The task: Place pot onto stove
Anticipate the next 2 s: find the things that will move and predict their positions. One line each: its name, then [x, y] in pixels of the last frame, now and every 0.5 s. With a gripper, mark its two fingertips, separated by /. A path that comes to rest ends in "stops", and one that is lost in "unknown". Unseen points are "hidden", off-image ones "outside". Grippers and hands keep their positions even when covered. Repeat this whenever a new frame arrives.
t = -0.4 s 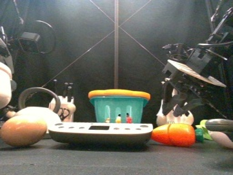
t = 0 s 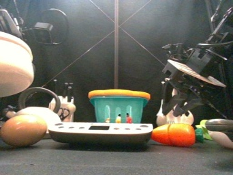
cream pot with dark handles: [12, 64] [32, 65] [77, 83] [98, 99] [100, 105]
left gripper: [11, 66]/[16, 66] [37, 66]/[43, 65] [73, 78]/[78, 78] [91, 90]/[97, 90] [95, 96]/[100, 96]

